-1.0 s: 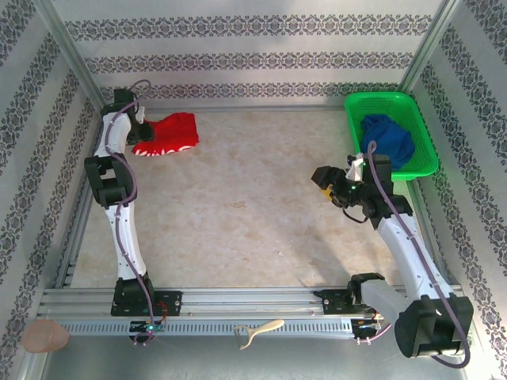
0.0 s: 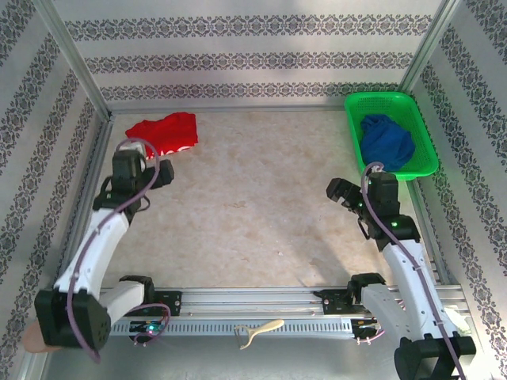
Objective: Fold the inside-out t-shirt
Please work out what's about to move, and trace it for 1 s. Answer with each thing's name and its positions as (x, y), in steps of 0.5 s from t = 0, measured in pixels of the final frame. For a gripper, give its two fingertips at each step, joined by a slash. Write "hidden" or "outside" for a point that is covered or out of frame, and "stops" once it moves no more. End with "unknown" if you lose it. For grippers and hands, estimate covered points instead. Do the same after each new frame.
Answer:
robot's left gripper: (136, 173)/(166, 166) (141, 181)/(170, 180) (155, 183)/(181, 184)
robot's right gripper: (334, 185)/(359, 198) (346, 178)/(376, 184) (329, 186)/(355, 187)

